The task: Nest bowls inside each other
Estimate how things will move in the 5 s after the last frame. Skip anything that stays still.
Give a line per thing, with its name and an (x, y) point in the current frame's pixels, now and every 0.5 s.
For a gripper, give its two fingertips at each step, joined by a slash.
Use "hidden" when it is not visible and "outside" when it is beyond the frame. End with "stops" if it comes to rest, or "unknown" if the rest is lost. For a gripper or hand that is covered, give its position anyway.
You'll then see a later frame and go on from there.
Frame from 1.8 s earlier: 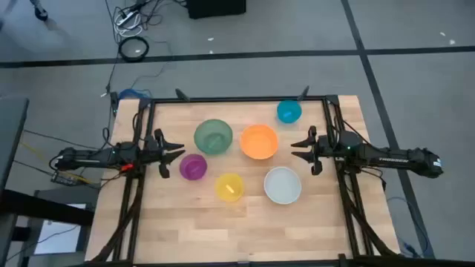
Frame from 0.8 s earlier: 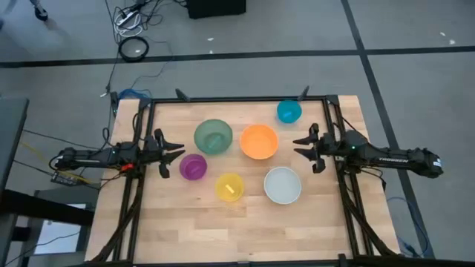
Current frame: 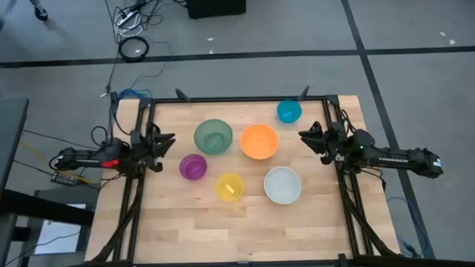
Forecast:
orange bowl: (259, 142) (259, 142) (259, 142) (259, 142) (259, 142) (259, 142) (258, 142) (239, 138) (223, 134) (216, 135) (217, 137)
robot's left gripper: (174, 135)/(175, 140) (178, 136)/(178, 141) (200, 138)/(202, 143) (207, 140)/(208, 145) (195, 131)/(197, 136) (190, 126)/(192, 131) (188, 123)/(190, 128) (192, 121)/(194, 126) (203, 115)/(205, 120) stops
robot's right gripper: (302, 138)/(299, 134) (296, 135)/(295, 130) (279, 125)/(283, 120) (283, 137)/(288, 133) (274, 135)/(279, 131) (271, 137)/(276, 133) (269, 137)/(271, 136) (260, 123)/(260, 123) (231, 121)/(231, 121) (223, 122)/(224, 121) (238, 118)/(242, 112)

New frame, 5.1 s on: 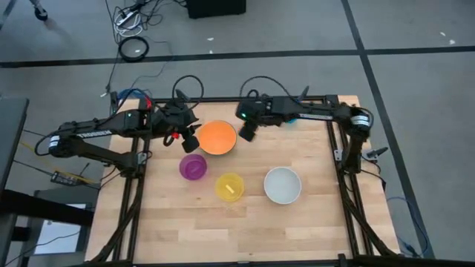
white bowl: (283, 185) (283, 185) (283, 185) (279, 179) (239, 146) (220, 137) stops
robot's left gripper: (199, 120)/(201, 124) (198, 126)/(200, 131) (199, 130)/(201, 135) (199, 130)/(201, 135) (206, 124)/(209, 129) (205, 120)/(208, 125) (190, 133)/(192, 137) (181, 158)/(184, 161) (181, 156)/(185, 159) (182, 160)/(185, 163) (192, 164)/(192, 164)
robot's right gripper: (248, 122)/(252, 115) (295, 158)/(299, 152) (290, 176)/(295, 170) (286, 168)/(286, 168) (240, 128)/(240, 128) (223, 127)/(224, 126) (239, 119)/(243, 113) (283, 127)/(288, 121) (293, 145)/(299, 139) stops

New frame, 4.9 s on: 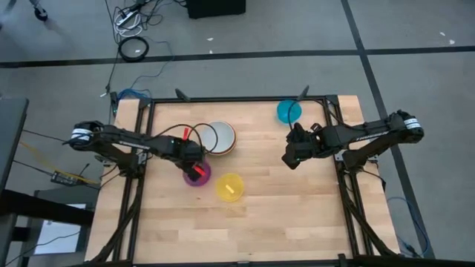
purple bowl: (197, 173) (207, 154) (217, 134) stops
blue bowl: (289, 111) (289, 111) (289, 111) (289, 111) (289, 111) (289, 111) (288, 109) (260, 120) (226, 133) (216, 137) (217, 137)
robot's left gripper: (191, 165)/(191, 165) (202, 129)/(202, 129) (212, 125)/(213, 126) (210, 128)/(213, 132) (221, 117)/(223, 122) (203, 112)/(206, 118) (199, 111)/(202, 117) (185, 109)/(188, 114) (183, 109)/(186, 114) stops
robot's right gripper: (292, 147)/(297, 141) (290, 147)/(296, 141) (289, 144)/(294, 139) (290, 137)/(296, 132) (285, 115)/(291, 111) (279, 122)/(284, 117) (279, 121)/(280, 120) (234, 129)/(234, 129) (216, 143)/(216, 143) (221, 147)/(223, 141) (236, 180)/(238, 172)

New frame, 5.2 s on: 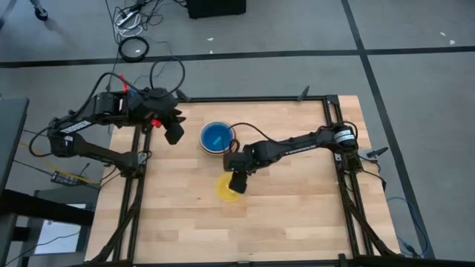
yellow bowl: (229, 187) (230, 188) (233, 190) (230, 175) (222, 150) (216, 131) (216, 135) stops
robot's left gripper: (182, 113)/(185, 118) (182, 114)/(186, 120) (181, 112)/(185, 117) (181, 112)/(185, 117) (181, 112)/(185, 117) (181, 112)/(185, 117) (181, 112)/(185, 117) (190, 107)/(193, 114) (140, 106)/(138, 115) (149, 125)/(148, 133) (174, 145)/(173, 152)
robot's right gripper: (235, 177)/(238, 170) (236, 181)/(239, 174) (236, 182)/(237, 179) (232, 175)/(232, 175) (218, 135)/(218, 135) (220, 126)/(220, 125) (219, 130)/(223, 124) (219, 151)/(218, 141) (313, 130)/(309, 116) (343, 134)/(340, 122) (309, 152)/(307, 142)

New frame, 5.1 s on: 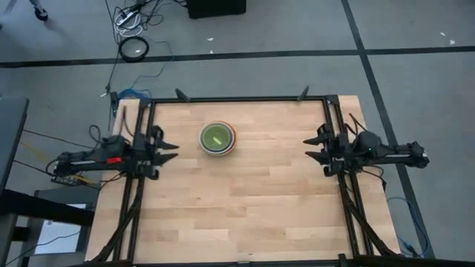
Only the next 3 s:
robot's left gripper: (177, 148)/(176, 154) (186, 153)/(186, 159) stops
robot's right gripper: (306, 152)/(305, 142) (297, 157)/(295, 149) stops

